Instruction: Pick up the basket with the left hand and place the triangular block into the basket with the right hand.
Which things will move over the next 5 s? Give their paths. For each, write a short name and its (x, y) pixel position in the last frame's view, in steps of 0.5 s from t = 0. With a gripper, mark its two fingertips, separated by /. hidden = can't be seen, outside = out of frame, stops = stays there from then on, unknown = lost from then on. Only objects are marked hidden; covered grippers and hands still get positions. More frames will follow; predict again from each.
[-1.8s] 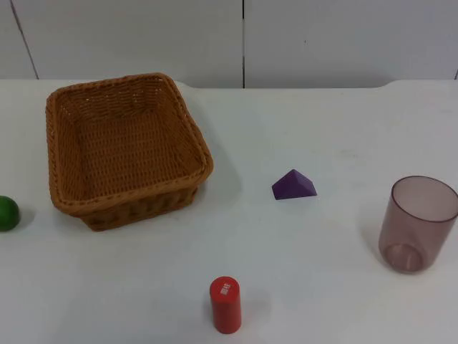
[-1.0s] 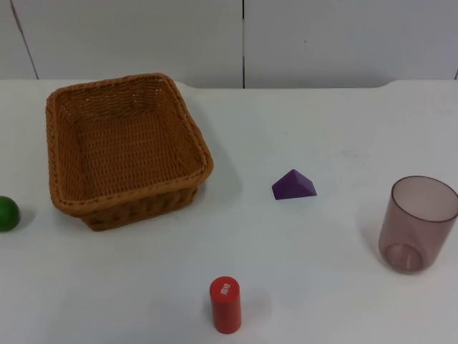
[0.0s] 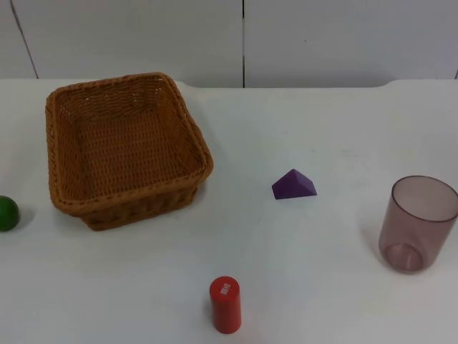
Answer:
brown wicker basket: (127, 150) (127, 150) (127, 150) (127, 150) (127, 150) (126, 150) (123, 150) (128, 97) (126, 83) (125, 69) (125, 70)
robot's left gripper: outside outside/(51, 44) (41, 129)/(100, 113) (54, 142)/(108, 127) (46, 168)/(102, 153) (66, 177)/(83, 172) (66, 165)/(74, 163) (76, 111)/(84, 108) (57, 89)/(66, 84) (63, 86)/(71, 81) (63, 89)/(71, 84)
robot's right gripper: outside outside outside outside outside outside outside outside outside (419, 29)/outside (342, 117)/(356, 78)

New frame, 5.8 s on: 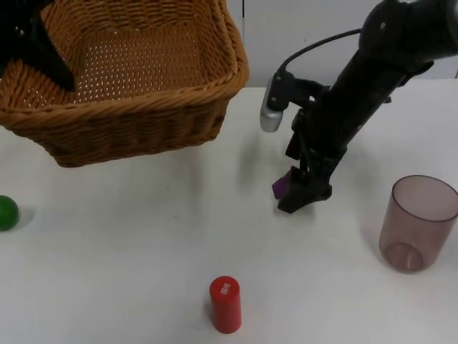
brown wicker basket: (126, 72) (126, 71) (127, 70) (132, 71) (178, 80) (237, 90) (236, 94) (236, 95) stops
purple triangular block: (294, 186) (294, 186) (293, 178) (312, 102) (345, 5) hidden hidden hidden (265, 76) (263, 79) (262, 80)
robot's left gripper: (63, 90)/(72, 85) (63, 90)/(72, 85) (63, 90)/(72, 84) (63, 90)/(72, 85) (113, 100)/(122, 95) (161, 104)/(170, 100) (160, 106)/(169, 101) stops
robot's right gripper: (291, 199)/(297, 162) (299, 205)/(304, 172) (299, 194)/(302, 182) (302, 112)/(313, 103) outside outside (259, 20)/(278, 15) (265, 58)/(283, 52) (265, 75)/(283, 68) (238, 83)/(288, 60) outside

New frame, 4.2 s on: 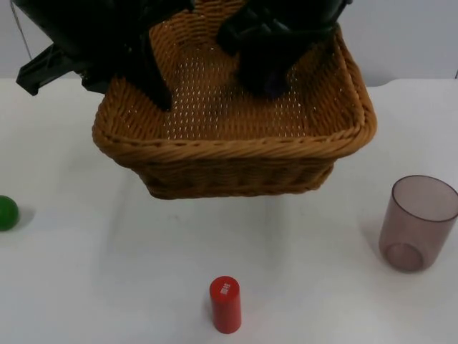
brown wicker basket: (236, 96) (236, 99) (236, 98) (235, 97) (236, 92) (237, 115) (237, 135) (237, 154) (237, 165) (237, 165) (236, 170)
purple triangular block: (263, 78) (262, 80) (262, 80) (262, 78) (262, 73) (261, 100) (258, 122) (256, 142) (256, 153) (258, 153) (260, 161)
robot's left gripper: (160, 107)/(170, 103) (160, 109)/(169, 105) (160, 109)/(169, 105) (160, 108)/(169, 104) (161, 104)/(170, 100) (169, 122)/(178, 118) (196, 145)/(203, 141) (183, 171)/(190, 168) (183, 175)/(190, 172) (185, 174)/(192, 172) (168, 185)/(215, 165)
robot's right gripper: (258, 78)/(279, 69) (246, 42)/(300, 18) outside outside outside outside outside outside outside stops

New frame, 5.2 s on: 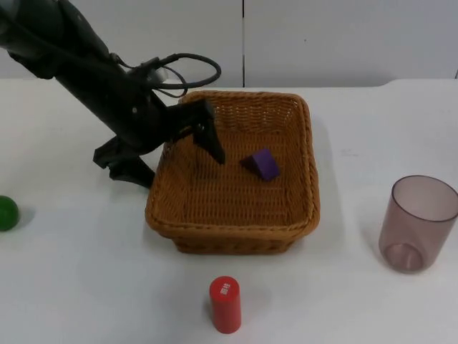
robot's left gripper: (167, 182)/(218, 161) (91, 50)/(156, 42) outside outside outside outside outside outside outside outside outside

